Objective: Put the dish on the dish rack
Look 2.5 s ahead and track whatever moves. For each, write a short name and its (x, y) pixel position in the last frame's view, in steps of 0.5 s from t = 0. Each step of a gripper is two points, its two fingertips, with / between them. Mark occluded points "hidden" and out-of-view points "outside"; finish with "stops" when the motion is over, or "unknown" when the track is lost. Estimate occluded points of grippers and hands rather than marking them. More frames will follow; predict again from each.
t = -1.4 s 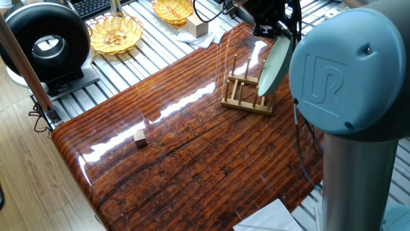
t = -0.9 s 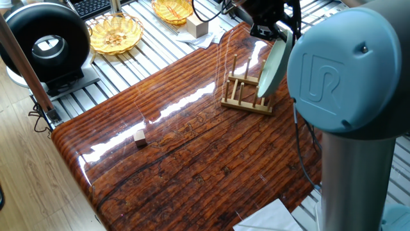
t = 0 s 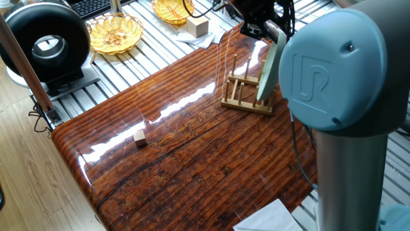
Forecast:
gripper: (290, 36)/(279, 44) (280, 40)/(269, 47) (261, 40)/(253, 43) (230, 34)/(225, 33) (196, 44)/(196, 42) (190, 41)/(191, 41)

